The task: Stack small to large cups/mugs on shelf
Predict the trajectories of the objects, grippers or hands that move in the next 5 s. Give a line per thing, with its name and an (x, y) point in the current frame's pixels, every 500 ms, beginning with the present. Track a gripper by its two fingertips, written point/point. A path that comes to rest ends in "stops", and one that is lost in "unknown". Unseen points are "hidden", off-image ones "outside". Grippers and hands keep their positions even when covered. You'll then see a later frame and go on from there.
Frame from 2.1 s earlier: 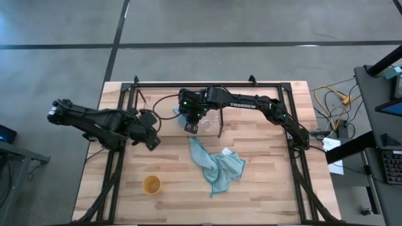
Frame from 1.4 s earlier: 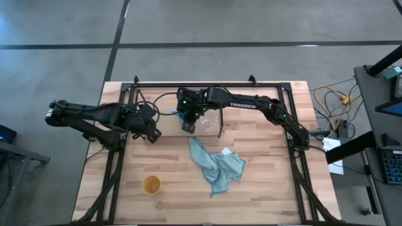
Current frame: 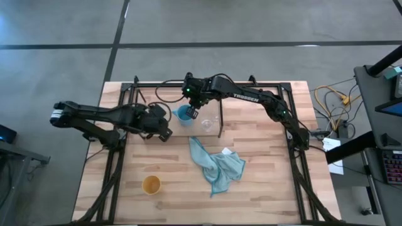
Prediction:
robot's left gripper: (163, 120)/(164, 121) (173, 115)/(173, 115) (172, 112)/(172, 112) (164, 107)/(164, 107) (161, 104)/(161, 104) (161, 105)/(161, 105) (158, 113)/(158, 113) (162, 115)/(162, 115) (155, 109)/(155, 109) (150, 107)/(150, 107) (151, 108)/(151, 108)
robot's right gripper: (192, 103)/(192, 103) (194, 103)/(194, 103) (194, 104)/(194, 104) (192, 104)/(192, 104) (192, 108)/(192, 108) (190, 117)/(190, 117) (189, 113)/(189, 113) (190, 123)/(190, 123) (186, 123)/(186, 123) stops

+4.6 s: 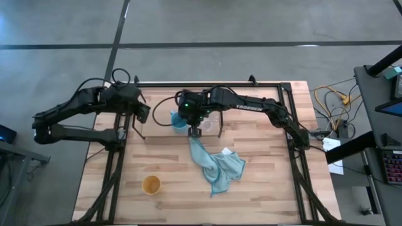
blue mug: (180, 122) (180, 122) (180, 122) (180, 122) (180, 122) (181, 118) (181, 116) (181, 115) (182, 113) stops
robot's right gripper: (186, 123)/(186, 123) (186, 124)/(186, 121) (188, 126)/(186, 121) (184, 126)/(182, 122) (187, 125)/(185, 122) (186, 126)/(185, 123) (179, 122)/(179, 122) (175, 117)/(175, 116) (178, 115)/(178, 115) stops

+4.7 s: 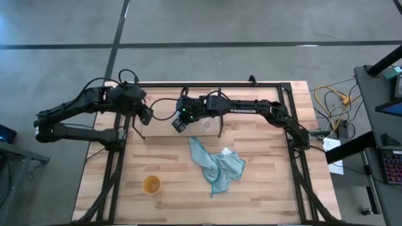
blue mug: (184, 112) (183, 114) (180, 116) stops
robot's left gripper: (153, 110)/(153, 110) (153, 110)/(153, 110) (153, 110)/(153, 110) (153, 111)/(153, 111) (160, 117)/(160, 117) (171, 120)/(171, 120) (177, 126)/(177, 126) (174, 128)/(174, 128) (173, 126)/(173, 126) (173, 123)/(173, 123) (172, 119)/(172, 119)
robot's right gripper: (180, 117)/(180, 117) (179, 118)/(181, 116) (176, 121)/(177, 119) (173, 113)/(175, 111) (185, 108)/(185, 108) (190, 107)/(190, 107) (189, 107)/(189, 107) (189, 109)/(189, 109) (187, 109)/(187, 109) (188, 112)/(188, 112) (190, 112)/(190, 112)

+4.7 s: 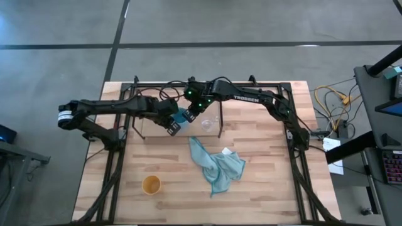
orange cup: (151, 185) (151, 185) (151, 185) (151, 185) (151, 185) (151, 185) (151, 185) (149, 183) (147, 180) (141, 165) (146, 141)
robot's left gripper: (173, 121)/(173, 121) (170, 119)/(170, 119) (163, 122)/(163, 122) (158, 150)/(158, 150) (153, 175)/(153, 175) (155, 175)/(155, 178) (155, 173)/(155, 179) (155, 175)/(155, 178) (149, 171)/(149, 171) (143, 156)/(143, 156) (144, 133)/(144, 133)
robot's right gripper: (190, 113)/(190, 113) (188, 109)/(188, 109) (194, 117)/(194, 117) (194, 133)/(194, 133) (196, 138)/(196, 137) (201, 137)/(201, 137) stops

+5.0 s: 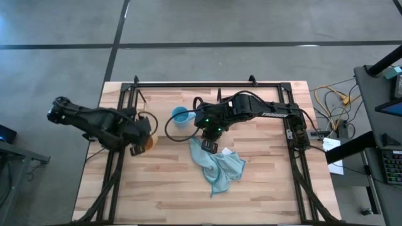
orange cup: (146, 141) (148, 132) (151, 122) (153, 114) stops
robot's left gripper: (144, 133)/(144, 133) (143, 119)/(143, 119) (148, 111)/(148, 111) (148, 106)/(148, 106) (149, 105)/(149, 105) (149, 109)/(149, 109) (150, 110)/(150, 110) (148, 108)/(150, 110) (147, 108)/(150, 110) (145, 103)/(148, 105) (142, 90)/(145, 92)

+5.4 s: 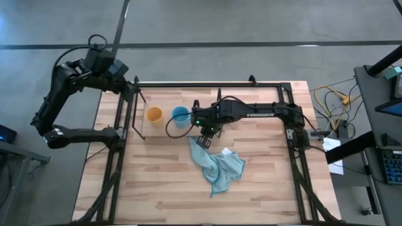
robot's left gripper: (137, 87)/(140, 89) (139, 84)/(142, 87) (142, 82)/(144, 84) (142, 82)/(144, 84) (142, 82)/(145, 84) (143, 82)/(146, 84) (146, 83)/(148, 85) (140, 83)/(142, 84) (131, 82)/(133, 85) (108, 89)/(106, 94) (116, 85)/(114, 90)
robot's right gripper: (204, 133)/(204, 133) (205, 129)/(205, 129) (205, 127)/(206, 127) (206, 126)/(206, 126) (206, 130)/(206, 130) (206, 127)/(206, 127) (205, 125)/(205, 125) (190, 120)/(190, 120) (201, 109)/(201, 109) (199, 93)/(199, 93) (201, 81)/(201, 81)

